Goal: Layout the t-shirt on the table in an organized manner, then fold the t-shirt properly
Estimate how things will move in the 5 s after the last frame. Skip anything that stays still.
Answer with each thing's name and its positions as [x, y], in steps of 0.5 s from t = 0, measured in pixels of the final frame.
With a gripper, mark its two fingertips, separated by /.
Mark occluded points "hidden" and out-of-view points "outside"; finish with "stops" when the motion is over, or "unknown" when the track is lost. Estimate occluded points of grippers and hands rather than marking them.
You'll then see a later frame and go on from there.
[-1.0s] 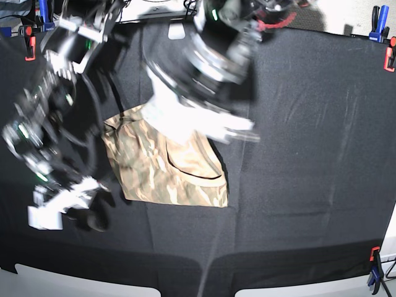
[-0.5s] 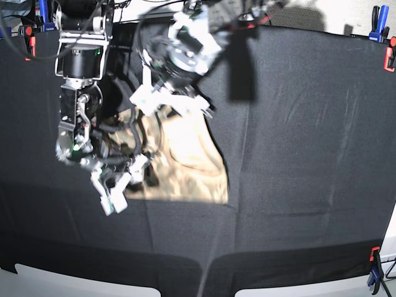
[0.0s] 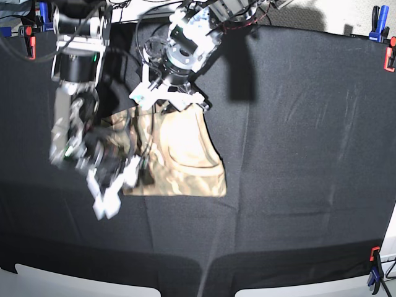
camouflage t-shirt: [166, 153] [165, 154] [167, 158] [168, 167] [168, 170] [168, 170] [172, 168] [178, 165] [184, 162] stops
robot's left gripper: [162, 115]/[148, 102] [161, 119]/[148, 106] [176, 132]/[164, 119] [213, 160]/[198, 151] [215, 176]/[200, 166] [219, 172]/[204, 162] [219, 170]/[204, 160] [247, 184]/[232, 176] [249, 181]/[234, 173] [287, 196]/[268, 190] [335, 147]/[316, 140]
robot's right gripper: [148, 190]/[136, 194] [133, 215]/[121, 217] [137, 189]/[126, 191] [116, 166]/[106, 167] [130, 135]/[121, 138] [113, 154]/[103, 156] [102, 184]/[90, 185] [144, 149]/[134, 150] [143, 147]/[133, 149] [116, 150]/[105, 151] [108, 106]/[95, 111]

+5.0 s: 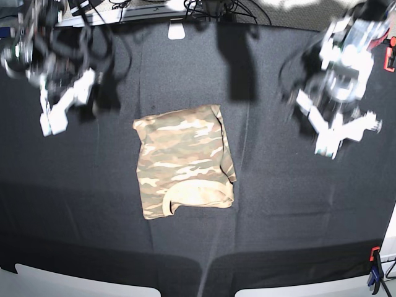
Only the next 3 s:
robot's left gripper: [335, 147]/[316, 140] [343, 87]/[324, 79] [371, 42]/[354, 35] outside outside outside unknown
robot's right gripper: [108, 106]/[95, 111] [97, 50]/[83, 56] outside/[76, 3] outside outside outside unknown

